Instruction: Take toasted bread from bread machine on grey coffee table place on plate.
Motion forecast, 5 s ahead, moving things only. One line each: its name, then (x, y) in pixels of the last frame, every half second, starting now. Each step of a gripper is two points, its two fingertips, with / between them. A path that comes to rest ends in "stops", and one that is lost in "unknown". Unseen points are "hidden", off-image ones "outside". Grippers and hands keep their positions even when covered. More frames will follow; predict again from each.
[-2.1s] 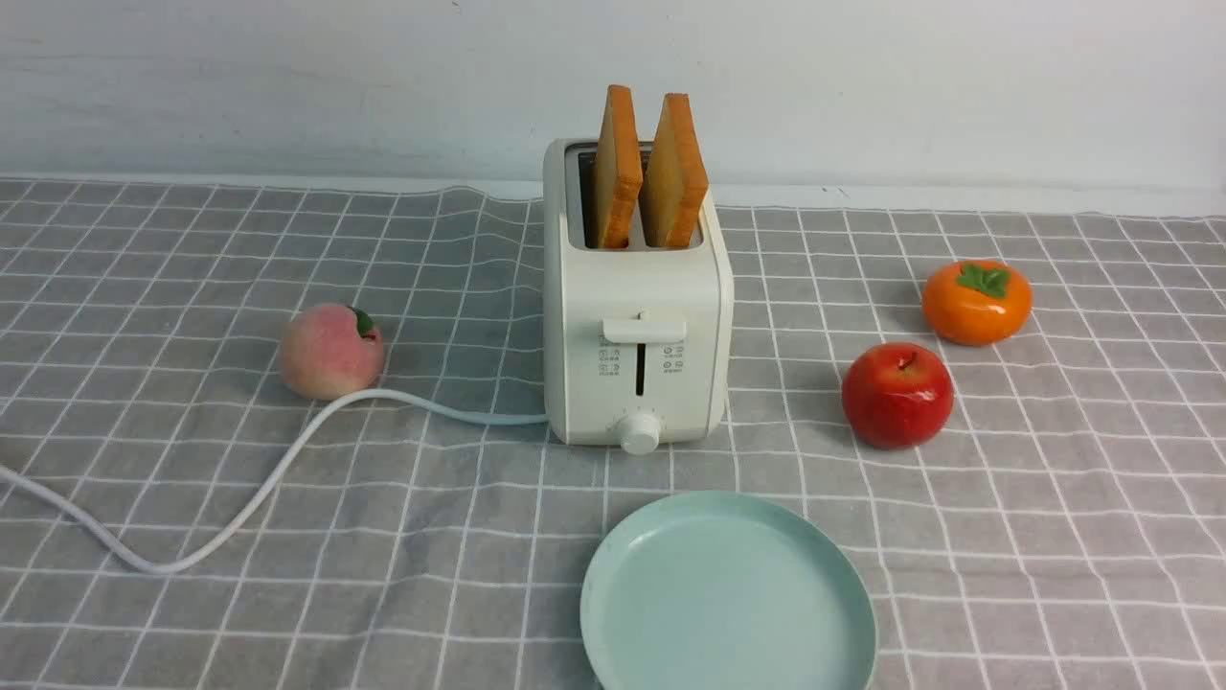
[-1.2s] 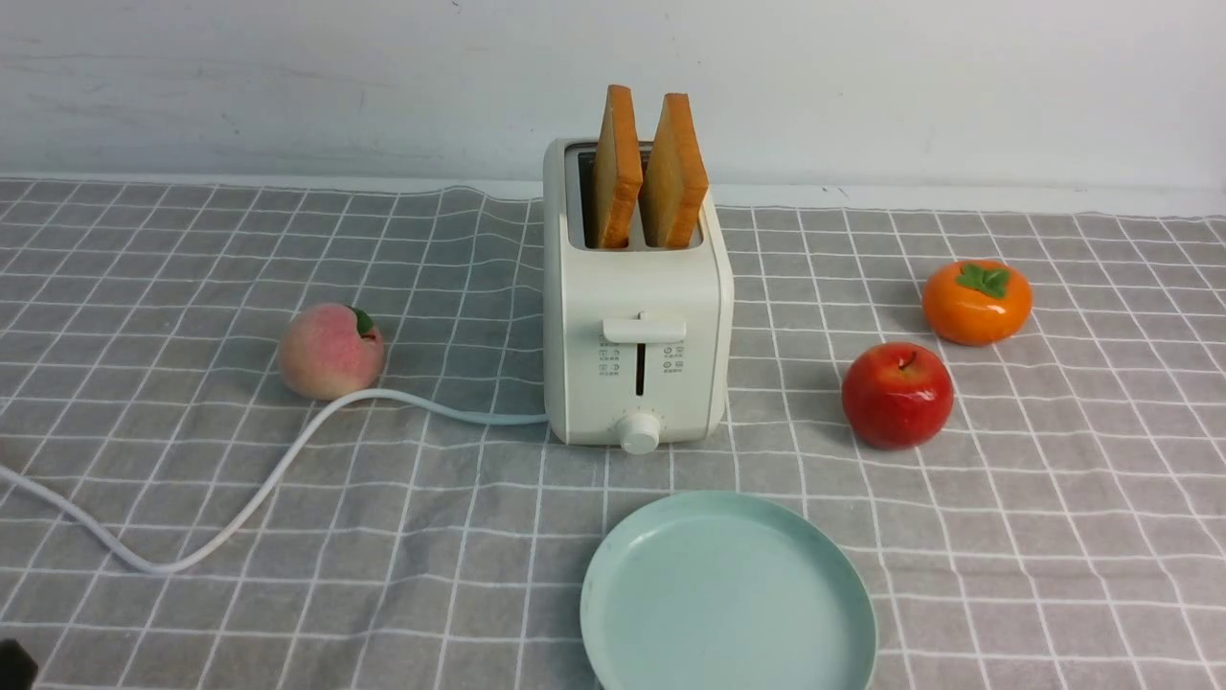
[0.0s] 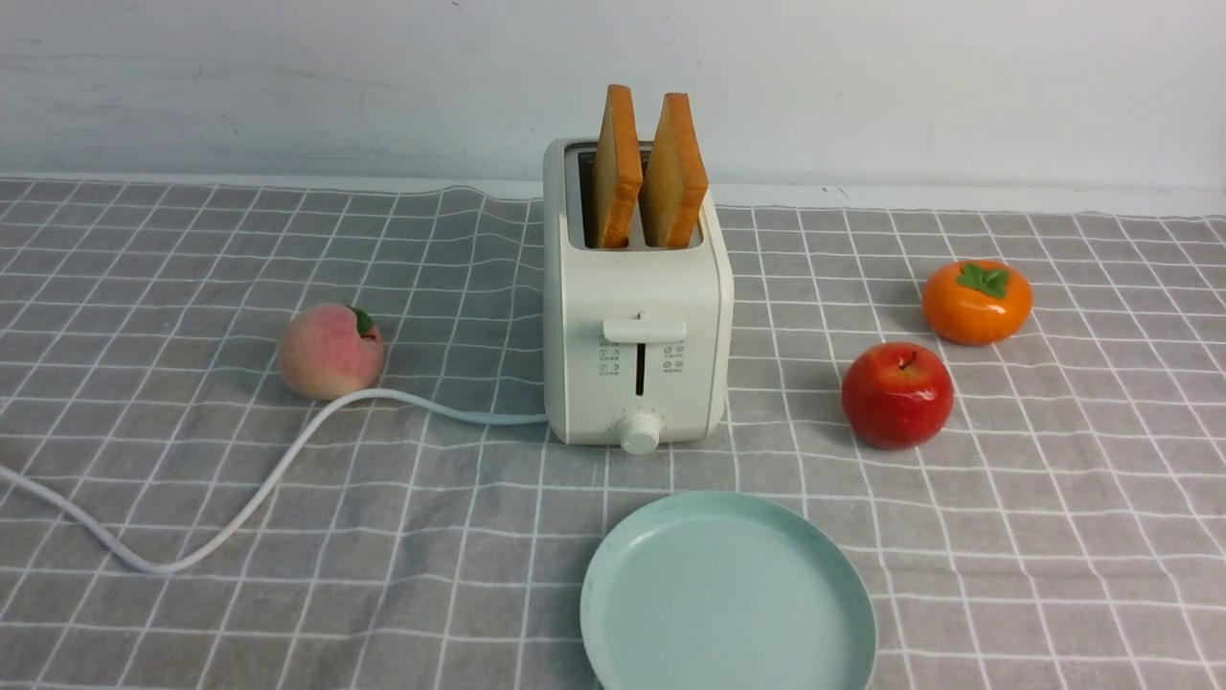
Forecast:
toast slice: (672, 176) (672, 176) (672, 176) (672, 176) (672, 176) (672, 176) (672, 176) (676, 156) (720, 95) (805, 262) (704, 575)
robot's left gripper: outside outside (180, 349)/(223, 327) (381, 479)/(416, 460) (398, 465)/(432, 448) (352, 545)/(397, 552) (359, 434)/(407, 426) (363, 440)/(411, 431) (360, 448)/(408, 439) (378, 419)/(425, 410) (402, 442)/(448, 431)
robot's right gripper: outside outside outside (1221, 547)/outside (1073, 582)/(1116, 581) (869, 362)/(903, 359) (674, 138)/(729, 146) (668, 185)/(710, 190) outside (873, 279)/(887, 275) (727, 524)/(740, 528)

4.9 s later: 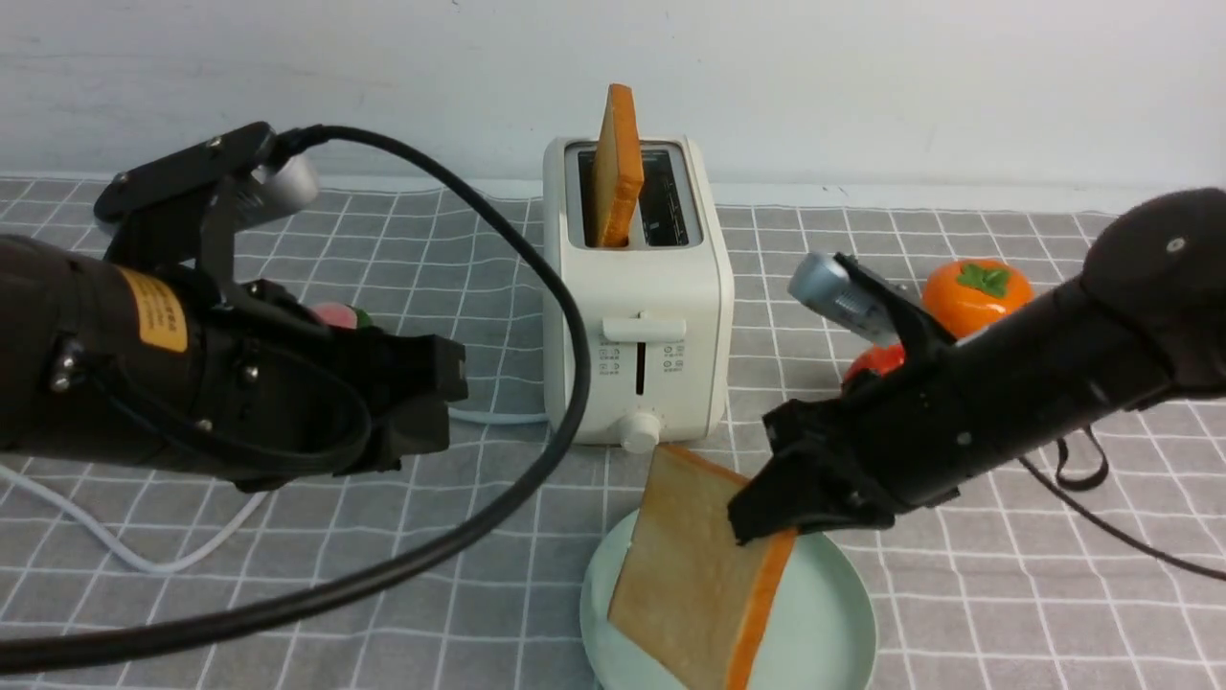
toast slice: (701, 573) (716, 585) (724, 606) stops
toast slice: (617, 171) (617, 171) (617, 171) (617, 171) (617, 171) (617, 171) (603, 23) (603, 468) (603, 617) stops
robot's left gripper: (395, 438)/(442, 429) (417, 433)/(463, 421) (538, 195)/(582, 190) (579, 117)/(650, 119) (584, 148)/(661, 157) (617, 157)/(680, 166) outside (562, 261)/(562, 261) (735, 438)/(735, 438) (429, 262)/(435, 263) (127, 447)/(137, 448)
robot's right gripper: (736, 519)/(748, 522) (788, 488)/(849, 495) (943, 320)/(1000, 312) (1042, 340)/(1113, 324) (985, 386)/(1053, 362) (985, 389)/(1054, 364) (985, 390)/(1054, 364) (989, 374)/(1059, 350) (983, 434)/(1047, 402) (1008, 389)/(1064, 365) (1066, 297)/(1066, 297)

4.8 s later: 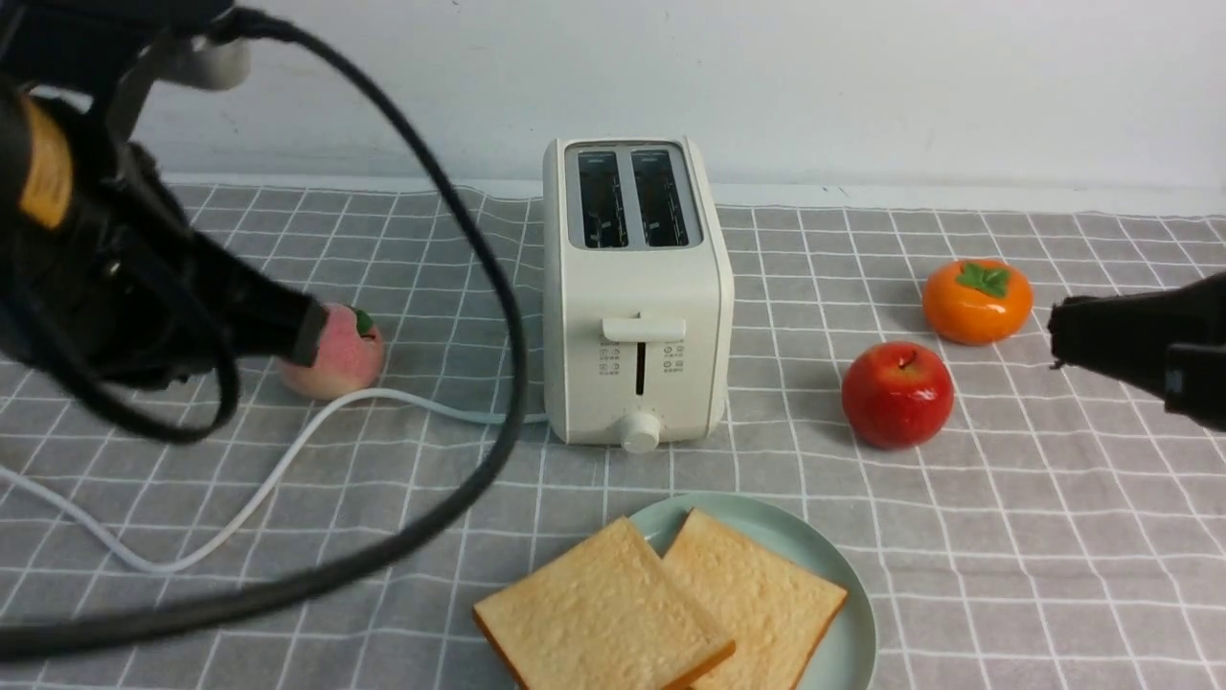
robot's left gripper: (203, 330)/(212, 332) (133, 554)/(145, 554) (18, 590)/(29, 590) outside (109, 655)/(109, 655) (108, 653)/(108, 653) outside outside outside outside outside
robot's right gripper: (1051, 336)/(1053, 335) (1058, 333)/(1058, 333) (1179, 442)/(1180, 442) outside outside outside outside outside outside outside outside

